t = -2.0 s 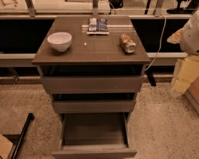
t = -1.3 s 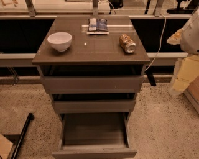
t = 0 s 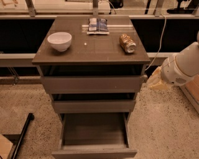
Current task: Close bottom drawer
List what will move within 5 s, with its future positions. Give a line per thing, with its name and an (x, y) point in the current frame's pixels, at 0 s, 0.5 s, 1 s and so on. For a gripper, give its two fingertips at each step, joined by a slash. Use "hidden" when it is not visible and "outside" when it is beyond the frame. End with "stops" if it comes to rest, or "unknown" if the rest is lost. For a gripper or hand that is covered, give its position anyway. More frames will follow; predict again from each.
robot gripper with yellow fingers: (147, 82)/(148, 86) (144, 96)/(145, 100) (141, 109)/(143, 113) (139, 118)/(141, 122) (139, 120)/(140, 124) (135, 122)/(136, 126) (131, 124)/(132, 128) (128, 125)/(129, 129) (125, 129)/(126, 132) (121, 137)/(122, 140) (119, 144)/(121, 148)

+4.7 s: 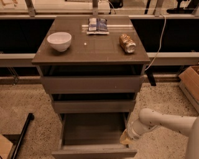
grey drawer: (95, 136) (95, 136) (95, 136) (95, 136) (95, 136) (95, 135) (95, 134) (95, 131) (95, 129) stops
robot gripper with yellow fingers: (120, 139)/(121, 143) (119, 147)/(120, 150) (118, 153)/(120, 156) (118, 157)/(119, 158) (116, 156)/(117, 158) (115, 155)/(116, 158) (115, 151)/(116, 154) (114, 148)/(116, 151) (113, 140)/(114, 143) stops

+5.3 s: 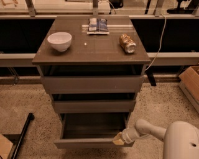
grey drawer: (95, 129) (95, 129) (94, 128) (94, 126) (94, 126) (94, 126) (94, 126) (94, 125) (94, 123) (94, 122) (94, 121)
robot gripper with yellow fingers: (113, 140)/(114, 143) (113, 140)/(114, 143) (116, 135)/(115, 150) (119, 132)/(115, 155) (117, 135)/(113, 153) (115, 139)/(114, 147) (113, 141)/(115, 143) (114, 137)/(115, 140) (114, 134)/(116, 137) (114, 132)/(116, 135) (114, 131)/(116, 134)

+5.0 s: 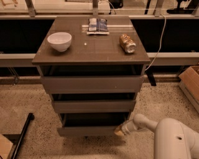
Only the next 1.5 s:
grey drawer: (94, 121) (94, 120) (94, 118) (94, 116)
robot gripper with yellow fingers: (114, 131)/(116, 134) (115, 129)/(116, 132) (115, 127)/(117, 130) (115, 126)/(117, 129)

